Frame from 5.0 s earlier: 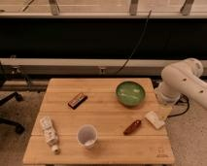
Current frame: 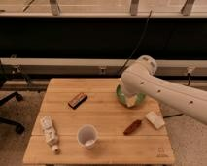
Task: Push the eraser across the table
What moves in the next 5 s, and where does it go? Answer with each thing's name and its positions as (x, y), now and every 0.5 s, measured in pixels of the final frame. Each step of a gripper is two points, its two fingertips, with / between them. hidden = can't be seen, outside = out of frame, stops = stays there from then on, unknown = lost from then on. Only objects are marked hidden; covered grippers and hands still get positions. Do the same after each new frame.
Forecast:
robot's right gripper: (128, 106)/(118, 85) (125, 105)/(114, 84) (123, 105)/(111, 85) (121, 105)/(108, 85) (118, 105)/(106, 85) (114, 104)/(103, 86) (107, 103)/(98, 89) (101, 98)/(95, 90) (96, 97)/(94, 93) (93, 96)/(92, 94) (92, 96)/(91, 94)

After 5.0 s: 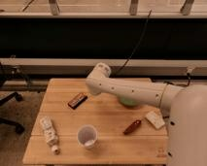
robot's right gripper: (92, 96)/(91, 94) (91, 97)/(90, 95) (90, 98)/(89, 96) (88, 99)/(87, 97) (87, 99)/(86, 97) (85, 100)/(84, 97) (84, 100)/(82, 98) stops

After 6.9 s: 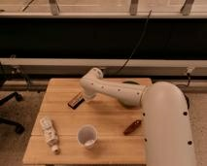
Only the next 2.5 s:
black eraser with orange label: (78, 101) (77, 100) (75, 100) (72, 100) (69, 100) (66, 101)
robot's right gripper: (86, 103)/(85, 101) (85, 104)/(83, 102) (82, 103)/(81, 101) (79, 102)/(77, 100) (76, 102)/(74, 100) (72, 102)/(70, 100)

